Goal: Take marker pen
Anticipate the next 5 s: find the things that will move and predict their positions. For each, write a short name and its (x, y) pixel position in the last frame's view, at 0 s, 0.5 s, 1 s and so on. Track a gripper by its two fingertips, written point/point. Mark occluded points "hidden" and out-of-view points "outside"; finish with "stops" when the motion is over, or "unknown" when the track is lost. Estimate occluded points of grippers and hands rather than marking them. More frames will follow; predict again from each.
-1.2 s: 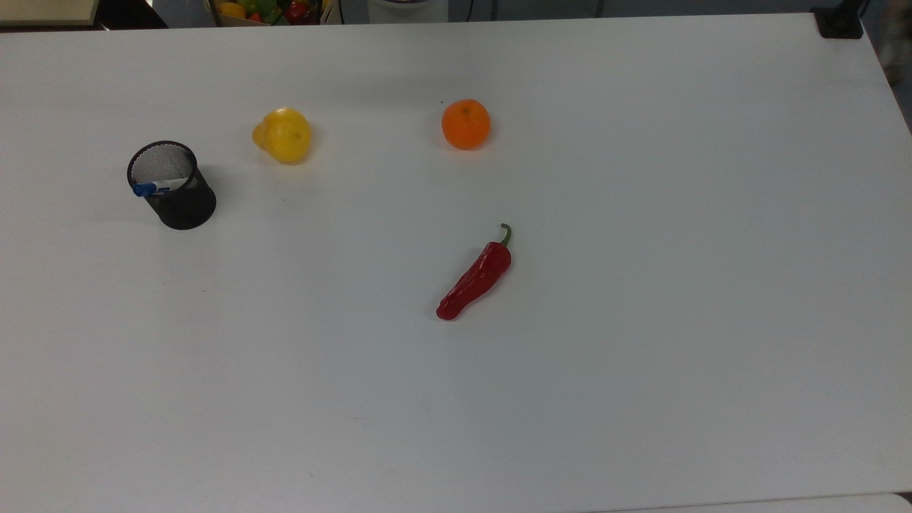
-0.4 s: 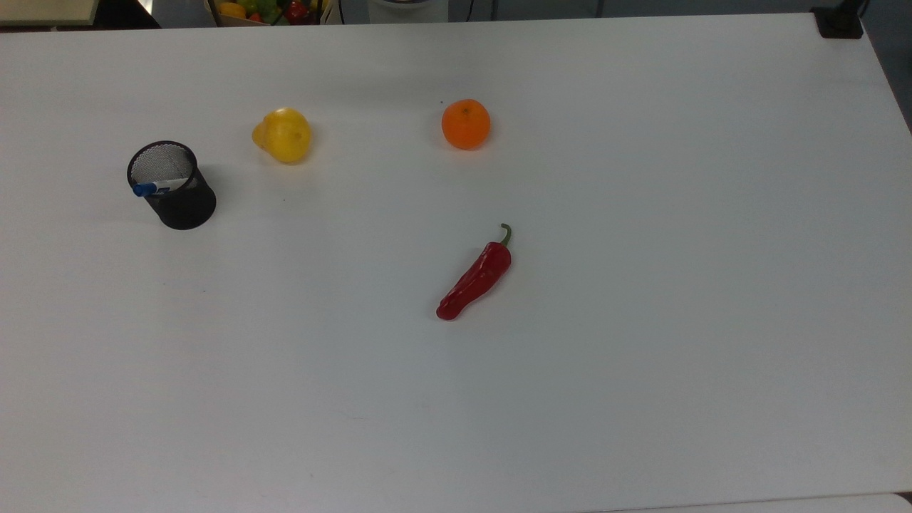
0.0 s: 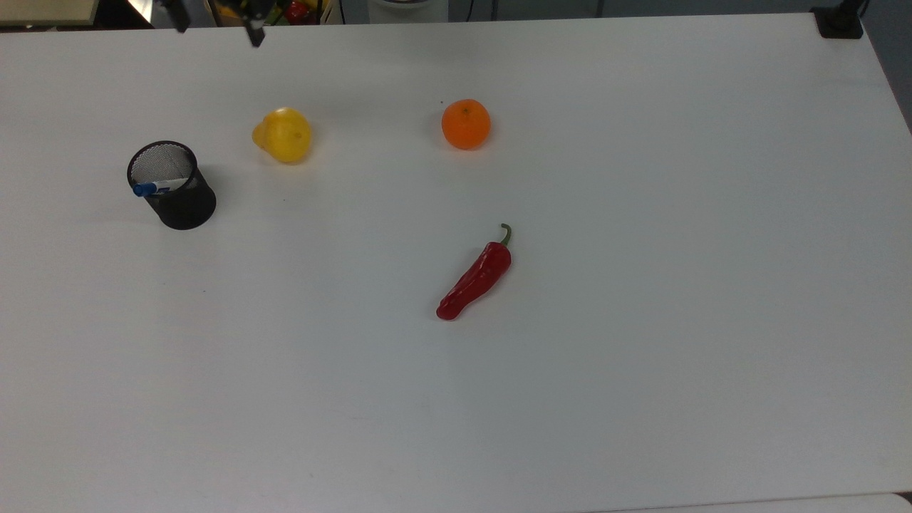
white marker pen with blue cap: (162, 187) (162, 187) (162, 187) (162, 186) (159, 185) (155, 184) (128, 177) (107, 140) (164, 89) (268, 79) (330, 95)
gripper: (189, 28)/(257, 41) (121, 74)/(184, 93) (100, 115)/(162, 137) (111, 157)/(162, 177) (120, 181)/(144, 191) (124, 184)/(135, 188) (90, 180)/(101, 184) (58, 122)/(70, 126) (123, 78)/(135, 81) (240, 83)/(253, 84) (344, 120)/(356, 119)

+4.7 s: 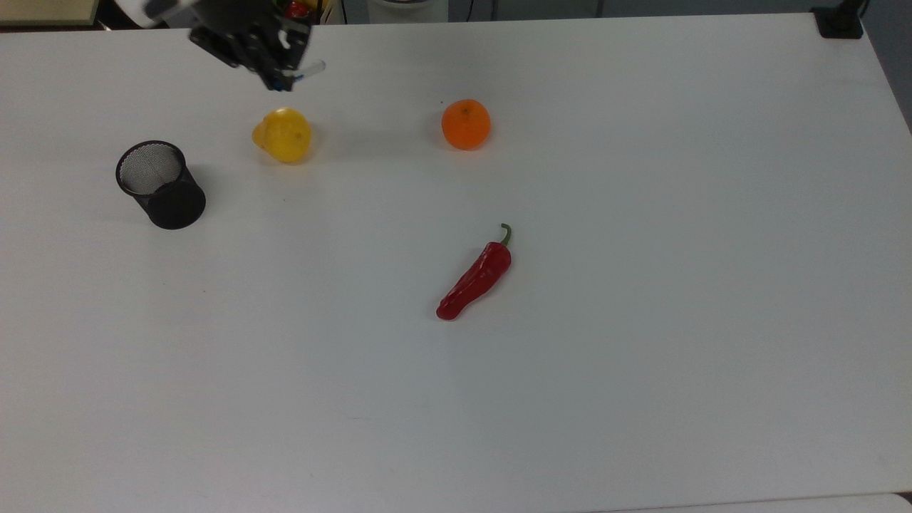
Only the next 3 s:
white marker pen with blue cap: (299, 76) (343, 104) (374, 126) (377, 137) (378, 138) (375, 138) (366, 140)
gripper: (273, 85)/(285, 85) (355, 131)/(366, 131) (371, 149)/(382, 148) (352, 154)/(397, 154) (293, 128)/(359, 135) (238, 75)/(309, 87) (233, 25)/(304, 36)

